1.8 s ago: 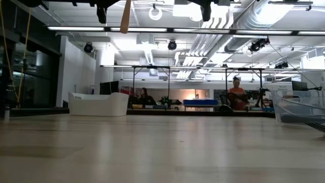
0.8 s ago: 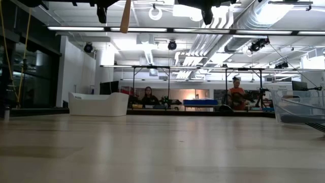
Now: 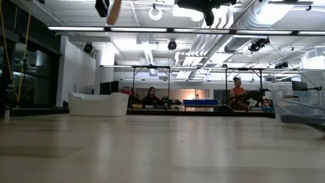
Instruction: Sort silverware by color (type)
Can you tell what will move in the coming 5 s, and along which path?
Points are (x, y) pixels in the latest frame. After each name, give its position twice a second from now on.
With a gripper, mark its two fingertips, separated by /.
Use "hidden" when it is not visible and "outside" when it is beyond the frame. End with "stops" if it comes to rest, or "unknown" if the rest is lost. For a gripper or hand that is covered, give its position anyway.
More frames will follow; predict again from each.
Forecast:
wooden utensil: (115, 9) (23, 2) hidden hidden hidden hidden hidden hidden hidden hidden hidden
robot's right gripper: (179, 5)/(179, 5) (181, 12)/(181, 12) (181, 15)/(181, 15) (181, 16)/(181, 16) (178, 22)/(178, 22) (173, 34)/(173, 34) (172, 22)/(172, 22) outside outside stops

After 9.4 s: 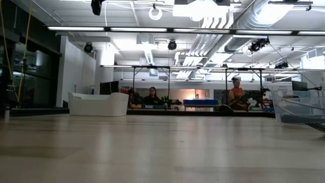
black plastic fork: (317, 127) (317, 127) (317, 127) (317, 127) (317, 127) (319, 127) (311, 107) (300, 84) (289, 60) (238, 52) (204, 39)
robot's right gripper: outside outside outside outside/(318, 114) outside/(309, 129) outside/(314, 138) outside/(318, 139) (320, 126)/(307, 124) (275, 62)/(264, 65) (195, 2)/(193, 8) (182, 15)/(182, 20)

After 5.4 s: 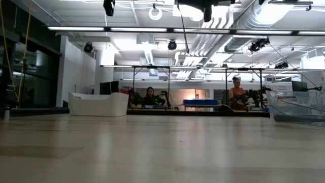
black plastic fork: (183, 26) (187, 28) (192, 29) (266, 49) (297, 64) (303, 93) (305, 106) stops
robot's right gripper: outside outside outside (230, 28)/(229, 32) (276, 61)/(278, 63) (287, 93)/(290, 94) (293, 104)/(297, 105) (293, 104)/(298, 105) (293, 104)/(300, 106) (253, 53)/(258, 59) outside

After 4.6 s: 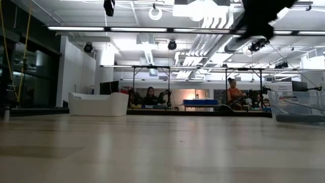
black plastic fork: (305, 105) (305, 105) (305, 105) (305, 105) (305, 105) (305, 105) (305, 105) (304, 105) (302, 105) (298, 106) (293, 107)
clear plastic bin: (299, 108) (299, 108) (299, 108) (299, 108) (299, 108) (299, 108) (299, 108) (298, 108) (296, 108) (293, 108) (289, 108)
robot's right gripper: (235, 37)/(239, 44) outside outside outside outside outside/(271, 18) outside outside outside outside outside

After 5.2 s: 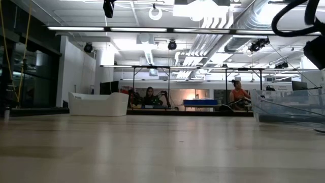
black plastic utensil: (320, 131) (320, 131) (320, 131) hidden hidden hidden (149, 17) (147, 10) (146, 6) stops
robot's right gripper: outside outside outside outside outside outside (165, 36)/(165, 37) outside outside stops

